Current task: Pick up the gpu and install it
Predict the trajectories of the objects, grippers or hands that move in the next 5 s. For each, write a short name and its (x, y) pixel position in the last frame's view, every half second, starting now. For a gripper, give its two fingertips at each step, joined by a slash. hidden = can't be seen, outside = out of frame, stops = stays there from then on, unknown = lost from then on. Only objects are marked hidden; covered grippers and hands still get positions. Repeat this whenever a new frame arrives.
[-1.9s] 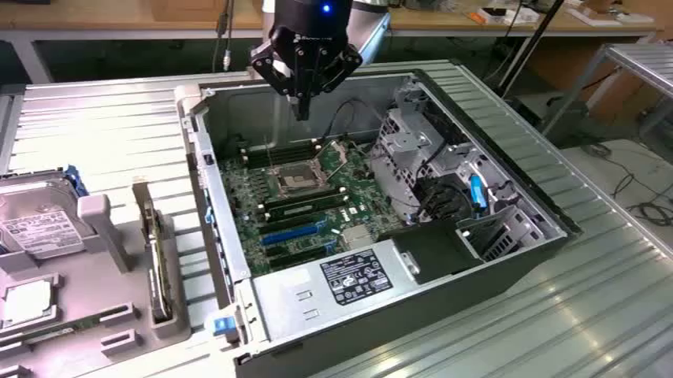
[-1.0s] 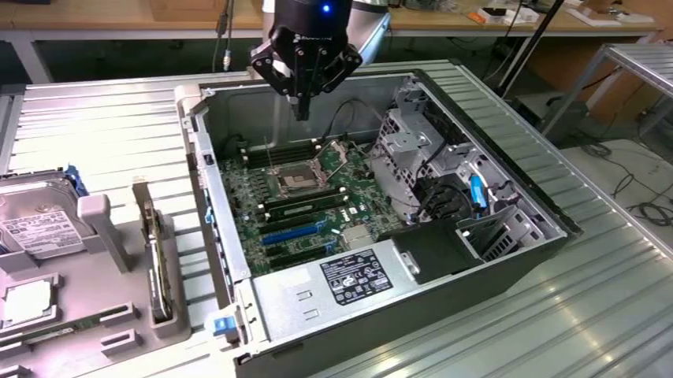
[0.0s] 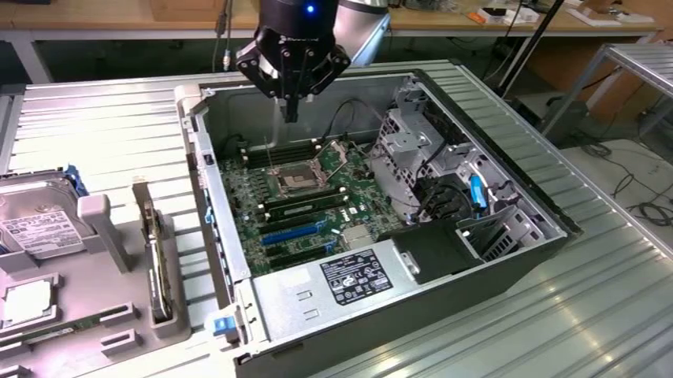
gripper: (291, 116)/(290, 116) (282, 118)/(281, 118) (261, 123)/(261, 123) (241, 129)/(240, 129) (226, 134)/(225, 134) (209, 140)/(208, 140) (191, 146)/(190, 146) (171, 152)/(170, 152) (145, 160)/(145, 160) (141, 161)/(140, 161) (151, 160)/(130, 162)

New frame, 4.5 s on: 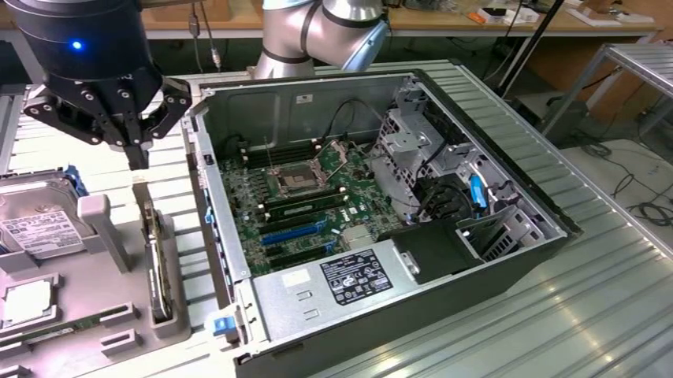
gripper: (141, 161)/(140, 161) (151, 160)/(130, 162) (155, 160)/(127, 163) (160, 185)/(132, 189) (164, 206)/(135, 211) (167, 224)/(139, 229) (165, 234)/(137, 239) (162, 241)/(135, 247) (165, 240)/(131, 248) (167, 247)/(133, 254) (167, 254)/(134, 262)

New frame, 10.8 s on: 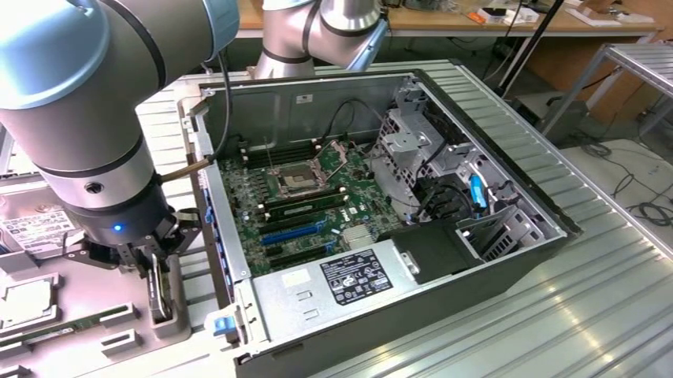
graphics card: (156, 260) (156, 260) (156, 260) (156, 260) (154, 259) (152, 256) (150, 254) (148, 252) (148, 251) (146, 248) (144, 242)
gripper: (164, 264)/(148, 268) (164, 264)/(149, 268) (164, 264)/(149, 268) (164, 264)/(149, 268) (163, 263)/(148, 267) (160, 259)/(145, 263) (157, 254)/(142, 257) (157, 252)/(141, 255) (156, 252)/(141, 255) (155, 248)/(139, 251) (152, 242)/(136, 245)

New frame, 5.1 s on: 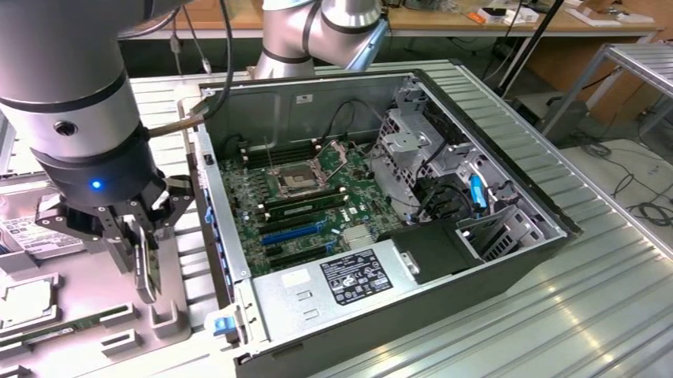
graphics card: (143, 240) (140, 233) (137, 226) (133, 217) (129, 207) (125, 196) (121, 186) (114, 170) (118, 159) (136, 155) (155, 150)
gripper: (152, 241)/(136, 244) (150, 235)/(133, 238) (146, 227)/(129, 230) (142, 217)/(125, 220) (139, 206)/(120, 209) (135, 196)/(117, 199) (131, 184)/(112, 187) (123, 162)/(103, 165) (119, 149)/(97, 151) (129, 147)/(108, 149) (163, 142)/(143, 144)

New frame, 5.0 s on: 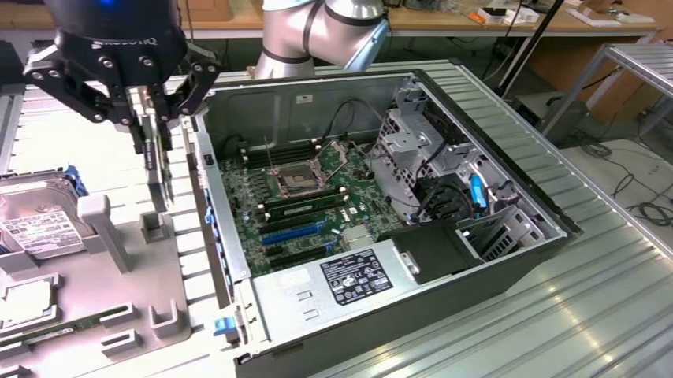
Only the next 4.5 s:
graphics card: (155, 150) (174, 146) (195, 143) (222, 141) (248, 139) (271, 137) (295, 135) (318, 134) stops
gripper: (163, 142)/(143, 144) (182, 140)/(163, 142) (207, 137)/(189, 139) (236, 133)/(219, 135) (263, 130)/(247, 131) (286, 127)/(271, 128) (301, 125)/(287, 126) (323, 122)/(309, 124) stops

